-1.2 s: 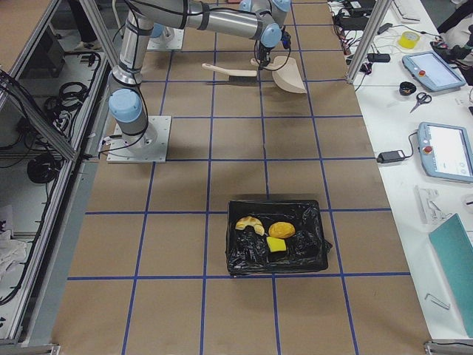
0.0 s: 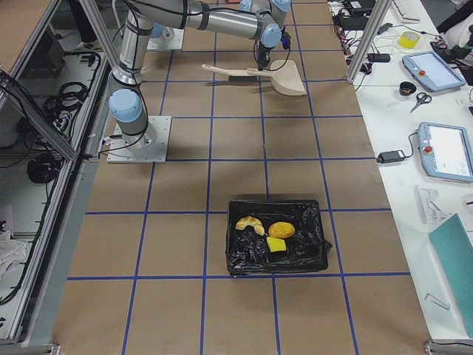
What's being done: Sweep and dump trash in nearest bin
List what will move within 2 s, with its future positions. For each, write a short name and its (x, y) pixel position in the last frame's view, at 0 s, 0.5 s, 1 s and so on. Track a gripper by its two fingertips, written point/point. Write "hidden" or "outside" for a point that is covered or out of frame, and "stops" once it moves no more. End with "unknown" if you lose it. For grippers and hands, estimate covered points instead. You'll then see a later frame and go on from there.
robot's right gripper: (259, 65)/(260, 71) (261, 58)/(263, 66) (272, 54)/(274, 64) (274, 57)/(278, 70) (265, 54)/(269, 68)

